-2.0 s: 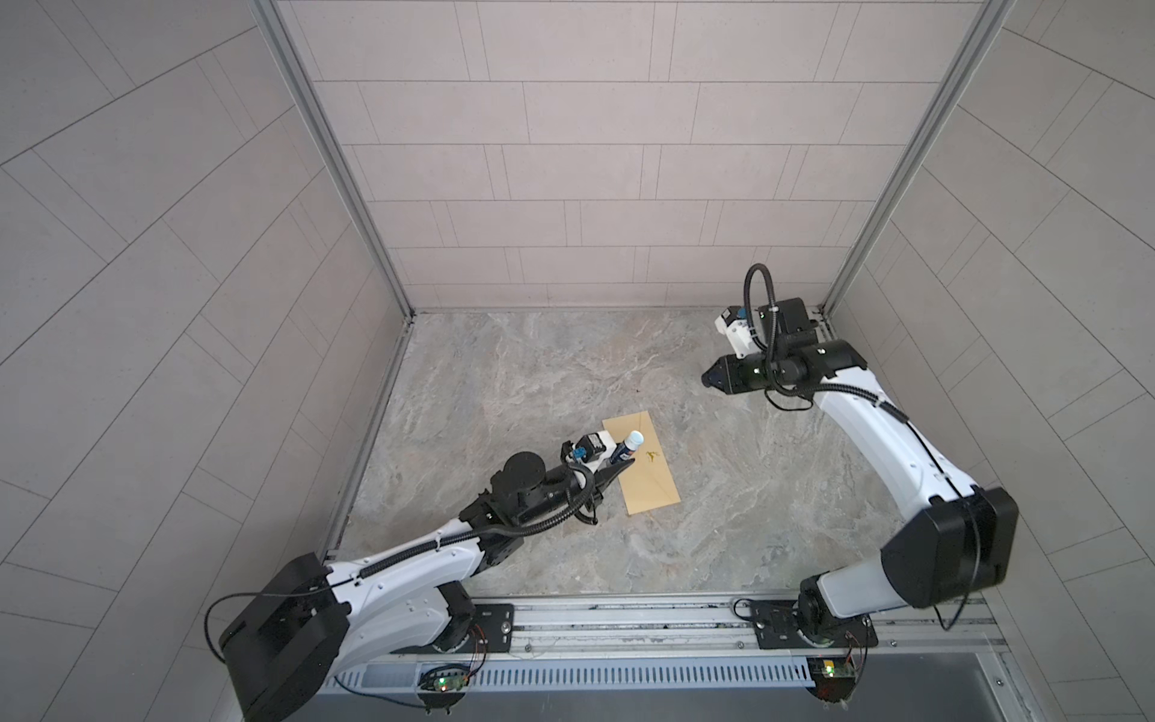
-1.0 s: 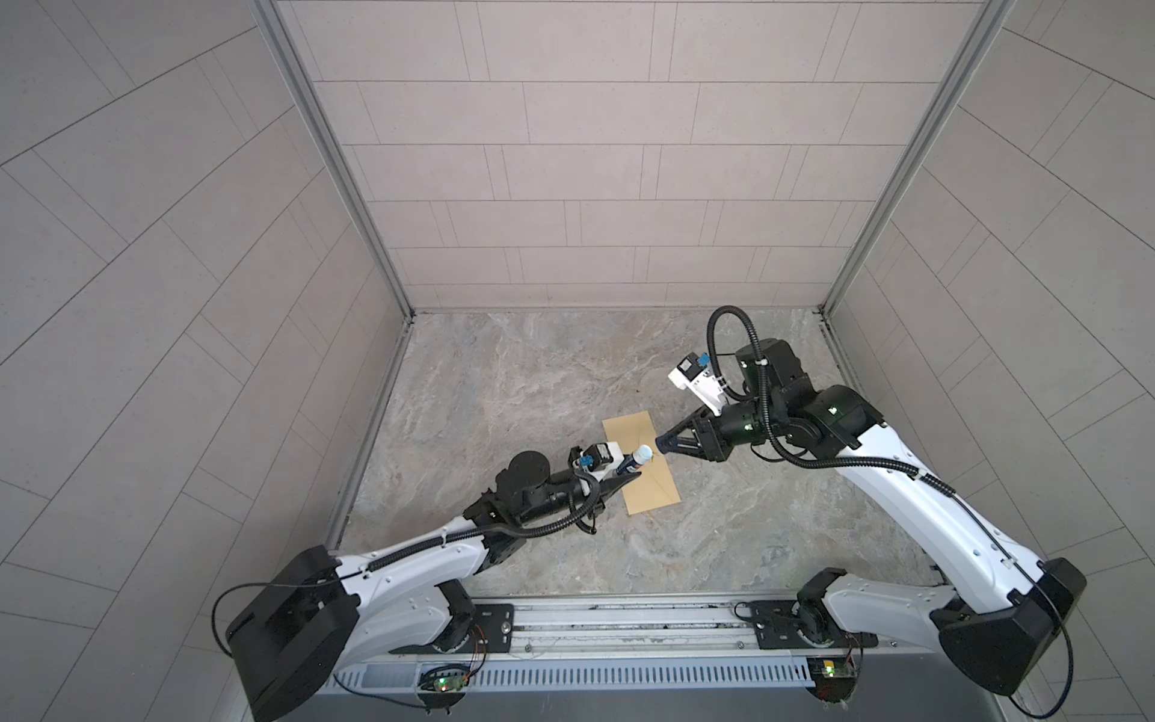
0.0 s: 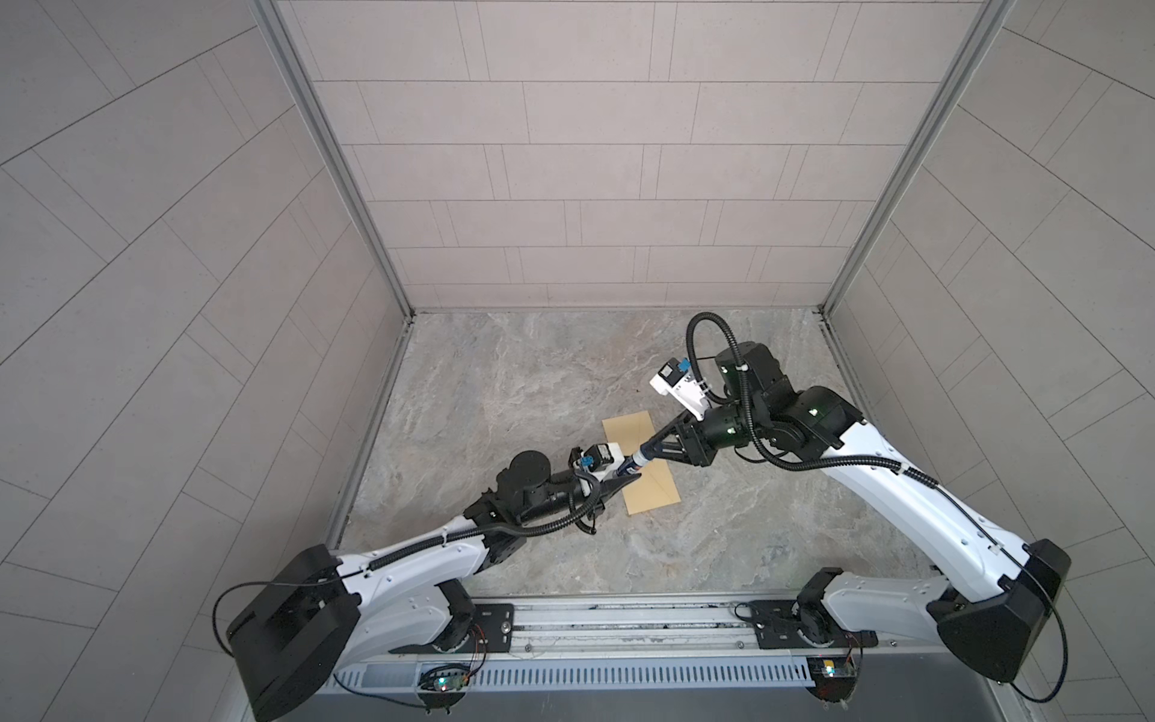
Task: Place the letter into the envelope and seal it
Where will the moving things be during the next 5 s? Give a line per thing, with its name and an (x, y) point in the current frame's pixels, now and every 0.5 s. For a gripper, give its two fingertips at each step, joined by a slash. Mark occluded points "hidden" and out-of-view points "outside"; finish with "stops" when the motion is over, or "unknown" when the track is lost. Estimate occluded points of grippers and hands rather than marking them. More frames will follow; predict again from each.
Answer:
blue glue cap: (648, 451) (644, 460) (642, 465) stops
left gripper: (626, 460)/(641, 473) (628, 466)/(642, 480) (628, 469)/(643, 485) stops
right gripper: (650, 458)/(643, 446) (644, 467)/(638, 454) (643, 471)/(636, 460) (643, 474)/(635, 465) (643, 480)/(635, 469) stops

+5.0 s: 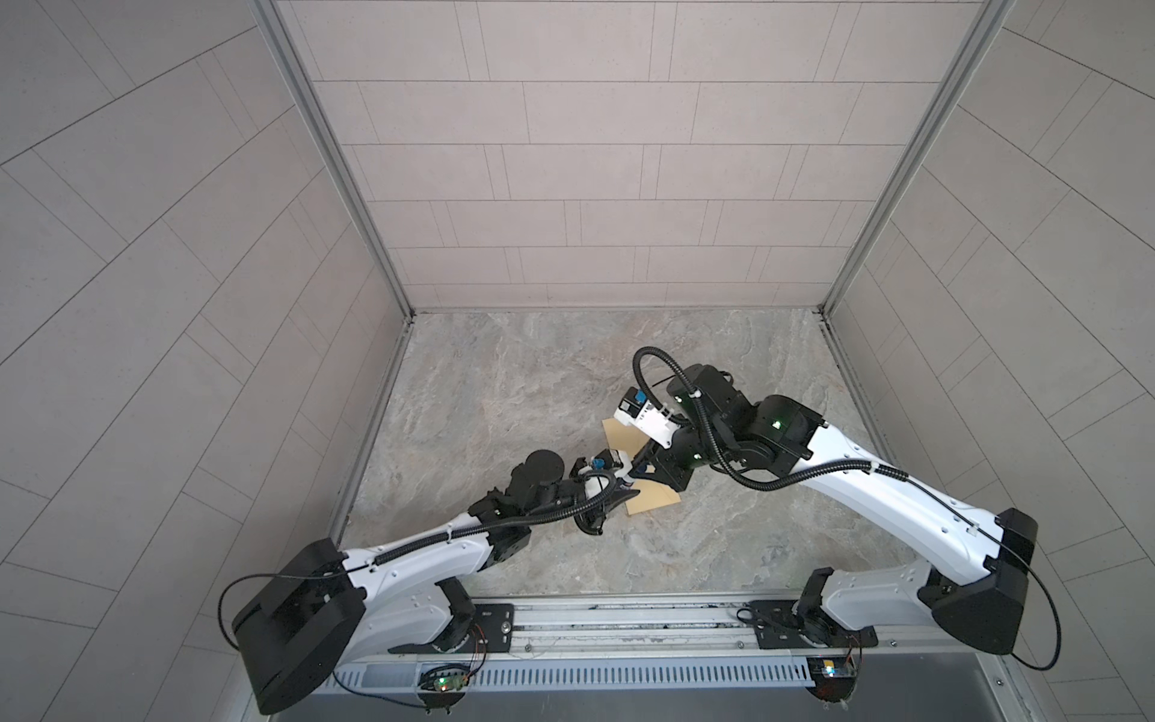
glue stick: (621, 478) (622, 466) (620, 461) (619, 460) (619, 460) (620, 461) (623, 461) (625, 462) (627, 459) (629, 452) (630, 446)
blue glue cap: (635, 471) (661, 435) hidden hidden hidden (691, 437) hidden hidden hidden hidden hidden
left gripper: (624, 475)/(639, 491) (627, 464)/(643, 477) (626, 458)/(642, 471) (624, 457)/(641, 469) (624, 457)/(641, 469) (625, 456)/(642, 470) (626, 456)/(643, 470) (627, 455)/(645, 471) (627, 451)/(646, 470) (625, 443)/(646, 467) (618, 439)/(643, 463)
right gripper: (633, 478)/(630, 467) (660, 442)/(656, 430) (682, 431)/(676, 417) (688, 439)/(682, 425) (688, 438)/(681, 425) (678, 441)/(674, 424) (658, 453)/(659, 431) (637, 465)/(645, 438) (626, 467)/(635, 443) (626, 458)/(631, 444) (626, 449)/(630, 438)

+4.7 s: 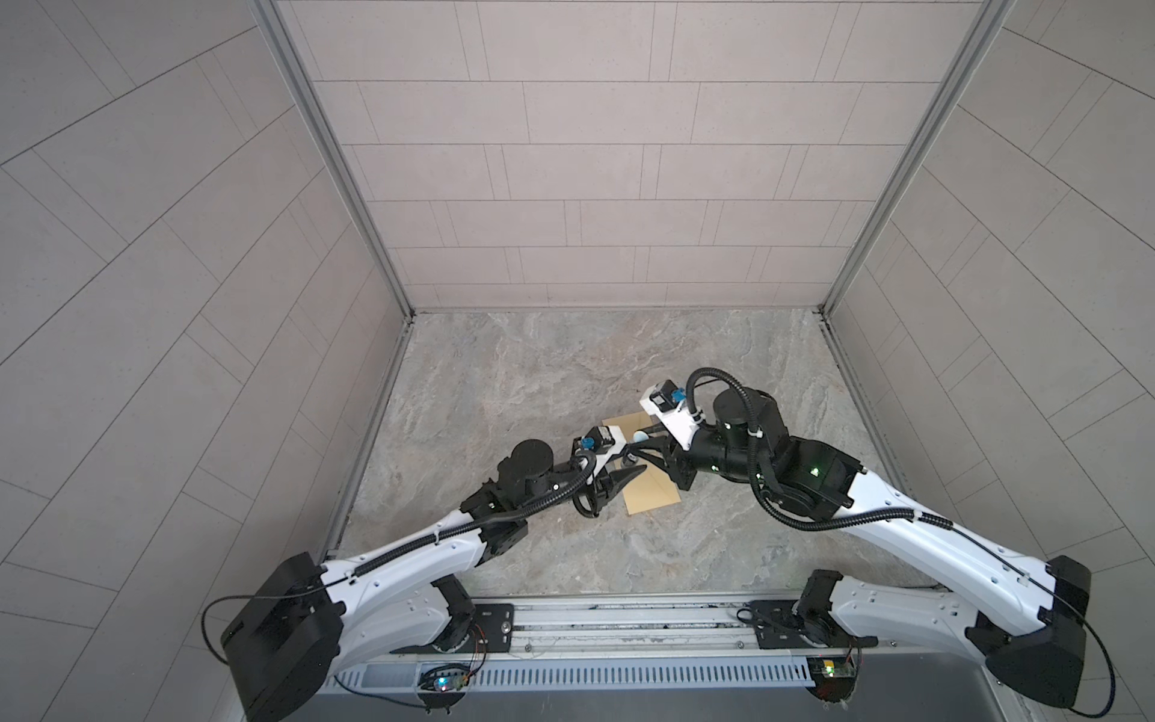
right gripper: (626, 455)/(630, 444) (626, 446)/(630, 435) (625, 444)/(628, 433) (623, 444)/(628, 433) (626, 442)/(630, 431) (648, 432)/(643, 420) (692, 429)/(684, 414) (688, 436)/(680, 418) (690, 441)/(681, 423) stops

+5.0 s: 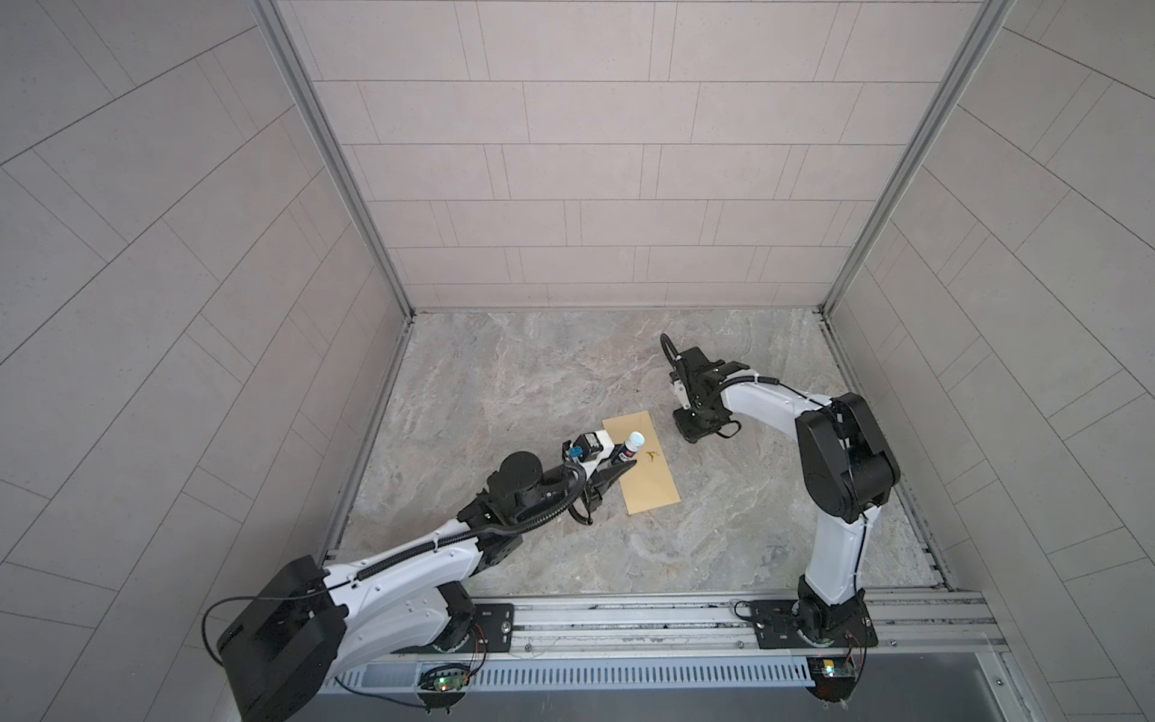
glue stick: (628, 451) (628, 452) (629, 454) (631, 456) (633, 458) (633, 459) (633, 460) (633, 461) (631, 463) (627, 469) (623, 474)
blue glue cap: hidden hidden hidden (678, 416) (662, 434) (653, 446) (649, 448) (645, 450) (641, 454) (636, 460) (631, 465)
left gripper: (621, 448)/(637, 460) (621, 449)/(637, 461) (622, 451)/(638, 464) (624, 454)/(640, 468) (626, 457)/(641, 471) (626, 457)/(641, 471) (626, 457)/(641, 471) (626, 459)/(640, 472) (624, 461)/(638, 476) (621, 466)/(636, 481) (618, 470)/(633, 487)
right gripper: (691, 442)/(684, 431) (691, 431)/(685, 420) (689, 421)/(684, 410) (679, 423)/(674, 412) (664, 441)/(657, 428) (655, 453)/(647, 441) (653, 455)/(645, 443) (649, 456)/(642, 445) (643, 460)/(638, 449) (638, 465)/(632, 454) (634, 470)/(627, 460)

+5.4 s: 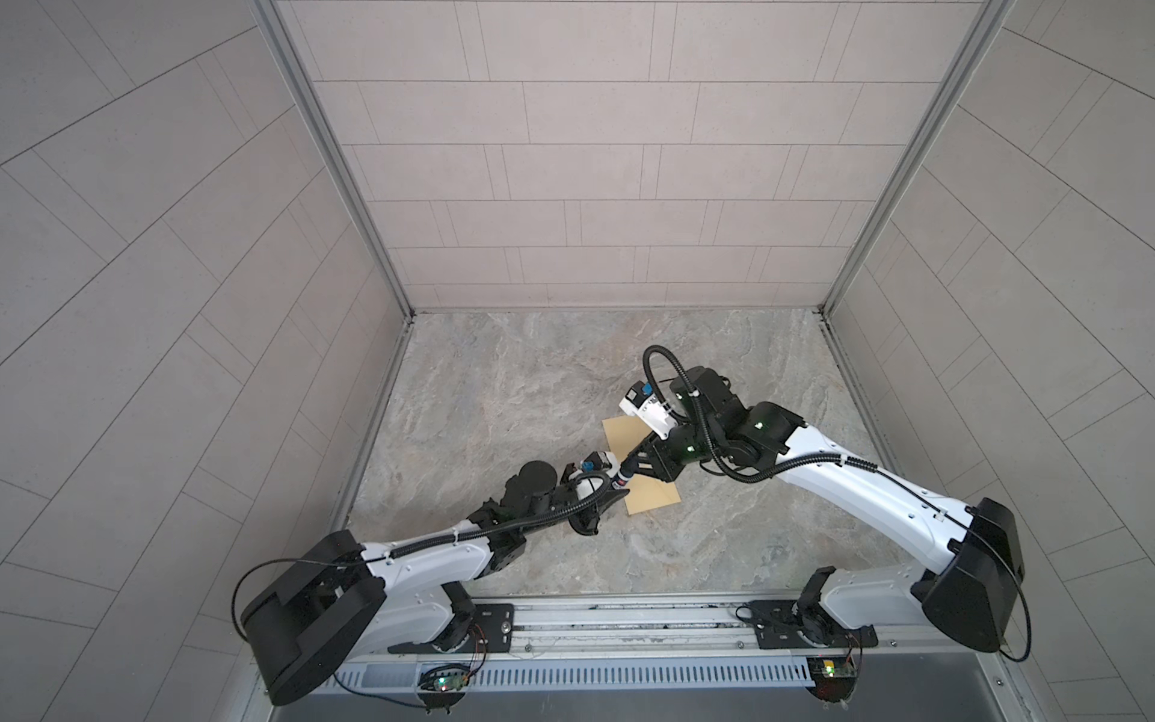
glue stick: (619, 478) (615, 486) (611, 490) (608, 493) (605, 495) (601, 495) (599, 495) (606, 451) (601, 431) (584, 425) (579, 424)
blue glue cap: (626, 469) (623, 478) (620, 481) (617, 484) (614, 486) (610, 486) (608, 484) (614, 437) (604, 416) (585, 410) (579, 412)
left gripper: (615, 475)/(630, 491) (610, 482)/(624, 500) (606, 488)/(620, 506) (603, 491)/(617, 509) (599, 491)/(614, 509) (596, 493)/(610, 511) (594, 493)/(608, 511) (605, 444)/(623, 455) (600, 426)/(621, 435) (580, 427)/(599, 435) (575, 441)/(592, 447)
right gripper: (628, 475)/(623, 464) (624, 484)/(619, 473) (622, 488)/(615, 475) (619, 491)/(614, 478) (615, 493)/(610, 480) (612, 493)/(606, 480) (610, 491)/(605, 478) (617, 462)/(624, 439) (688, 421)/(710, 391) (720, 437)/(719, 401) (736, 444)/(725, 405)

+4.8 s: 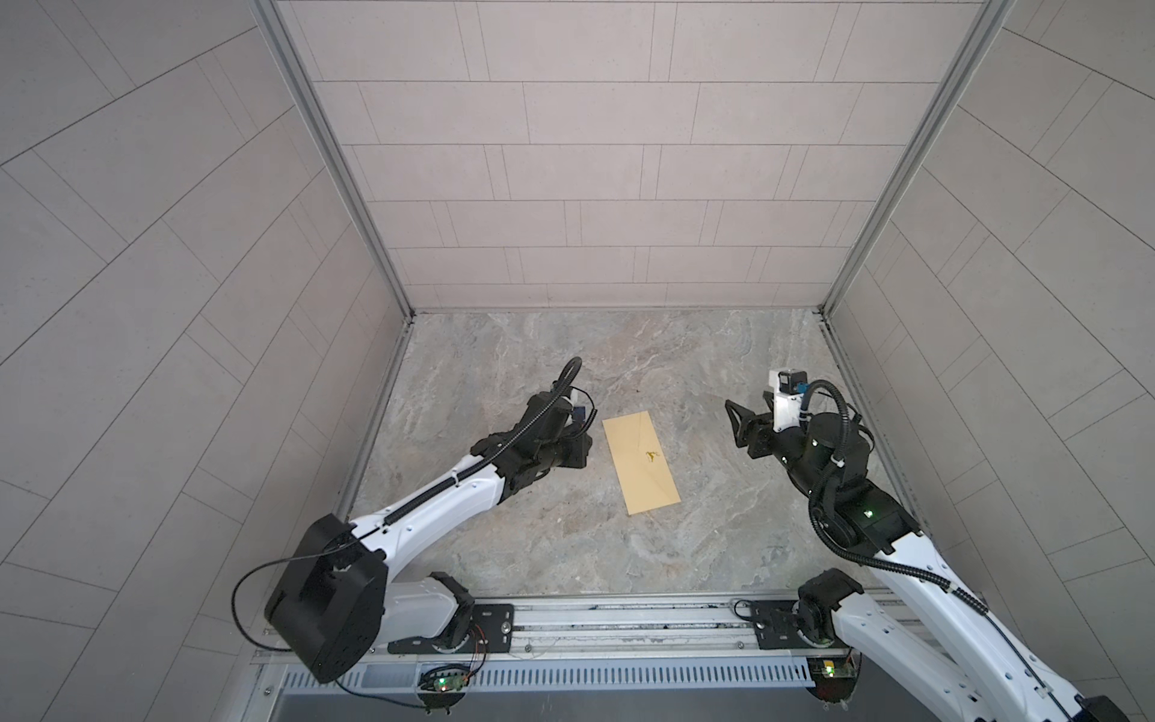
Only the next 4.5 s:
glue stick: (579, 424) hidden hidden (590, 457) stops
blue glue cap: (579, 412) hidden hidden hidden hidden hidden (594, 439) stops
left gripper: (574, 433)/(592, 440) (577, 453)/(592, 457) (579, 458)/(594, 462) (576, 455)/(596, 460) (568, 451)/(594, 458) (545, 422)/(576, 427) (522, 393)/(559, 395) (463, 403)/(510, 397) (432, 415)/(483, 405) (441, 421)/(497, 414)
right gripper: (736, 440)/(725, 401) (736, 449)/(724, 412) (738, 453)/(725, 415) (738, 453)/(725, 415) (738, 455)/(725, 417) (742, 447)/(733, 409) (746, 438)/(741, 402) (753, 444)/(754, 412) (749, 440)/(752, 410) (742, 434)/(744, 404)

